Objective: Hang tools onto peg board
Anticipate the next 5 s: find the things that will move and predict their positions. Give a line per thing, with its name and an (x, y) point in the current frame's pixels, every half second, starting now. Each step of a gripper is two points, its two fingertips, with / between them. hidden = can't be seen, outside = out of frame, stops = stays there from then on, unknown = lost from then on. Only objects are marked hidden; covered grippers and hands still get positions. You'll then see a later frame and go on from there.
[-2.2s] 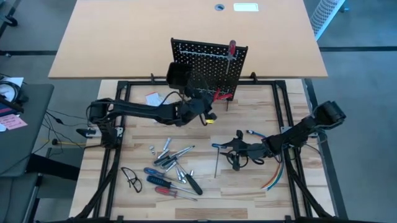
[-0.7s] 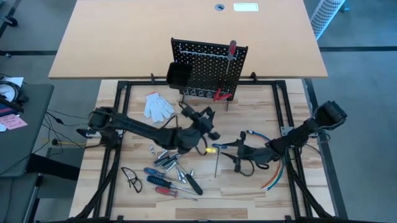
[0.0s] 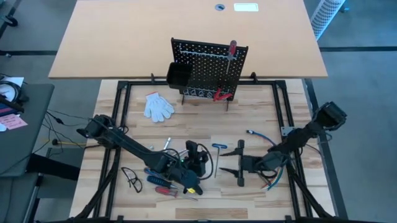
black stubby screwdriver: (202, 156) (207, 154) (207, 155) (208, 155) (207, 162) (205, 177) (200, 185) (200, 185) (200, 185) (200, 185) (205, 172)
robot's left gripper: (208, 153)/(208, 157) (211, 150)/(212, 154) (211, 152)/(212, 157) (210, 152)/(211, 158) (207, 151)/(208, 158) (200, 154)/(199, 165) (197, 170)/(191, 179) (193, 166)/(189, 171) (192, 166)/(188, 170) (192, 168)/(190, 170) (188, 163)/(188, 163)
robot's right gripper: (219, 167)/(220, 155) (210, 163)/(212, 151) (206, 160)/(209, 151) (207, 157)/(208, 153) (209, 156)/(210, 155) (211, 165)/(212, 161) (214, 184)/(212, 173) (213, 183)/(212, 172) (213, 183)/(212, 172) (213, 183)/(212, 172) (217, 179)/(217, 168)

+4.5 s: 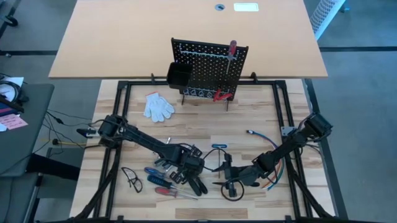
black stubby screwdriver: (200, 185) (205, 172) (207, 160) (206, 159) (211, 142) (211, 113) (209, 94) (209, 90) (210, 89) (211, 86) (211, 82)
robot's left gripper: (192, 168)/(190, 170) (188, 163)/(188, 163) (196, 161)/(196, 161) (197, 160)/(197, 160) (196, 158)/(196, 161) (187, 150)/(189, 157) stops
robot's right gripper: (213, 183)/(212, 172) (217, 179)/(217, 168) (211, 170)/(213, 158) (207, 162)/(210, 152) (209, 150)/(211, 144) (207, 111)/(210, 106) (204, 99)/(206, 94) (208, 93)/(210, 89) stops

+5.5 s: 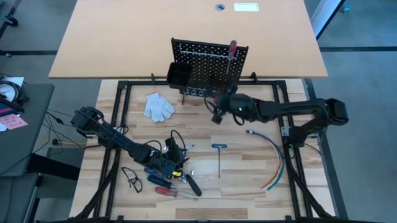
robot's left gripper: (188, 151)/(190, 158) (188, 151)/(190, 159) (188, 151)/(190, 159) (188, 151)/(190, 158) (188, 151)/(190, 158) (188, 151)/(190, 158) (188, 151)/(189, 158) (188, 151)/(189, 158) (188, 151)/(190, 158) (182, 154)/(183, 161) (174, 158)/(175, 166)
robot's right gripper: (208, 101)/(212, 94) (222, 133)/(223, 126) (235, 127)/(238, 124) (228, 114)/(231, 112) (224, 115)/(226, 113) (228, 107)/(229, 105) (228, 109)/(230, 108) (229, 111)/(231, 109) (213, 135)/(213, 132) (196, 156)/(194, 147) (189, 171)/(186, 161)

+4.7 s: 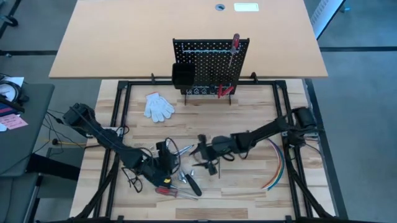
robot's left gripper: (178, 156)/(179, 164) (174, 156)/(175, 164) (167, 158)/(168, 166) (161, 157)/(163, 165) stops
robot's right gripper: (192, 165)/(189, 155) (189, 170)/(186, 160) (189, 165)/(187, 156) (186, 159)/(184, 151) (184, 154)/(182, 146) (187, 154)/(185, 146) (185, 156)/(183, 150) (189, 153)/(188, 146) (190, 152)/(189, 148) (189, 147)/(189, 147) (187, 145)/(187, 145)

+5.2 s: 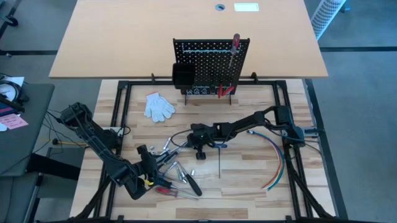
grey-handled screwdriver: (175, 154) (174, 155) (172, 154) (174, 149) (184, 132) (201, 97) (215, 59) (221, 46) (224, 42) (224, 45) (225, 47)
grey-handled screwdriver: (170, 154) (169, 153) (167, 149) (167, 143) stops
long chrome socket: (167, 144) (167, 144) (165, 141) (167, 134) (171, 128) (173, 122) stops
long chrome socket: (163, 152) (163, 152) (160, 147) (158, 136) (160, 129) (160, 125) stops
short chrome socket: (153, 152) (153, 152) (151, 147) (152, 139) (156, 136) (160, 134) (163, 132) (166, 131) (167, 130) (166, 131) (164, 132)
short chrome socket: (151, 147) (151, 147) (148, 143) (136, 133) (128, 132) (126, 131) (127, 132) stops
robot's right gripper: (186, 149)/(186, 148) (186, 150)/(184, 144) (190, 151)/(189, 149) (191, 148)/(191, 147) (200, 136)/(200, 136) (209, 107)/(209, 107) (219, 70)/(219, 70) (225, 58)/(225, 58) (224, 59)/(225, 59) (214, 71)/(219, 67) (209, 104)/(213, 94)

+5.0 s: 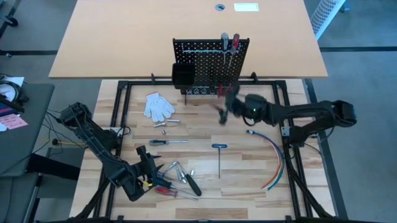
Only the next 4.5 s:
grey-handled screwdriver: (167, 142) (167, 142) (167, 142) (167, 142) (167, 142) (169, 143) (171, 144) (174, 148) (176, 151) (176, 151)
robot's left gripper: (161, 157)/(164, 165) (162, 158)/(164, 165) (152, 142)/(156, 148) (147, 142)/(150, 148) (147, 142)/(149, 148) (150, 139)/(153, 146) (156, 142)/(158, 149) (161, 147)/(161, 151) (167, 150)/(167, 155) (166, 150)/(167, 154)
robot's right gripper: (209, 104)/(213, 94) (208, 173)/(206, 162) (196, 175)/(194, 164) (196, 175)/(194, 165) (195, 174)/(194, 163) (195, 174)/(194, 163) (195, 174)/(194, 164) (195, 173)/(194, 163) (190, 163)/(190, 153) (190, 152)/(190, 144)

